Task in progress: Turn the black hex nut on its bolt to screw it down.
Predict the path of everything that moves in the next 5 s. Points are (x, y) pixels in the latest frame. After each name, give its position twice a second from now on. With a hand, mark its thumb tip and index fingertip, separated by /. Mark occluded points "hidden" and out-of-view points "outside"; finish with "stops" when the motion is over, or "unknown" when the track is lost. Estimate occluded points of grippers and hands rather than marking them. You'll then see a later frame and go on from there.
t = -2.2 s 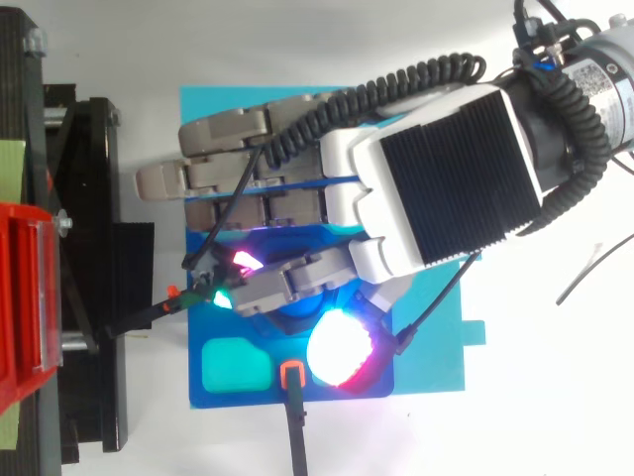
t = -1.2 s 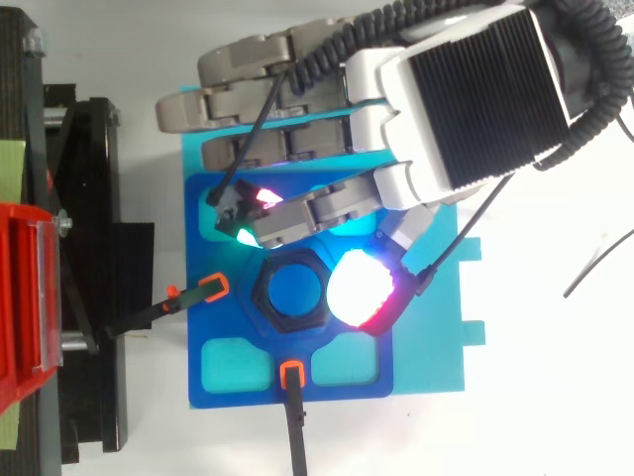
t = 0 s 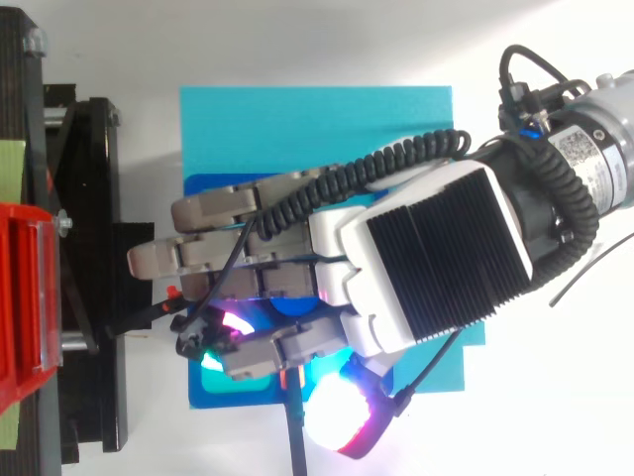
five-fingered robot hand: (332, 416)/(220, 343) (332, 389)/(228, 315) (327, 356)/(227, 290) (338, 350)/(227, 278) (343, 343)/(227, 271) (347, 330)/(228, 257) (349, 322)/(230, 249) (346, 324)/(228, 256) (345, 361)/(201, 287) (360, 395)/(220, 323) (357, 398)/(229, 325)

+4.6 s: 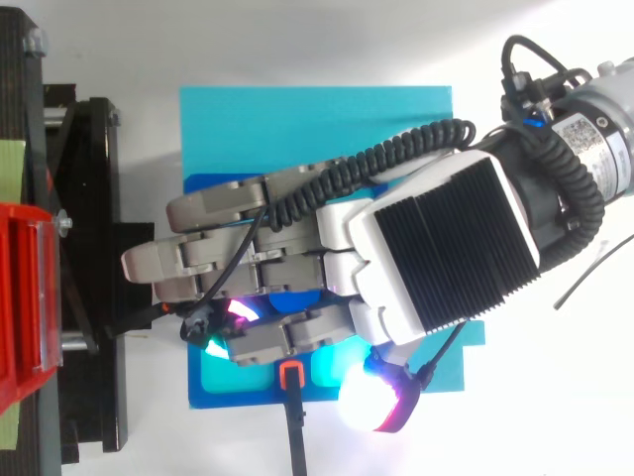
five-fingered robot hand: (364, 402)/(226, 330) (356, 397)/(230, 324) (341, 372)/(231, 317) (330, 355)/(232, 315) (327, 363)/(228, 323) (348, 374)/(238, 326) (429, 354)/(308, 287) (545, 328)/(427, 222) (587, 329)/(472, 210) (591, 340)/(466, 229) (597, 343)/(467, 233)

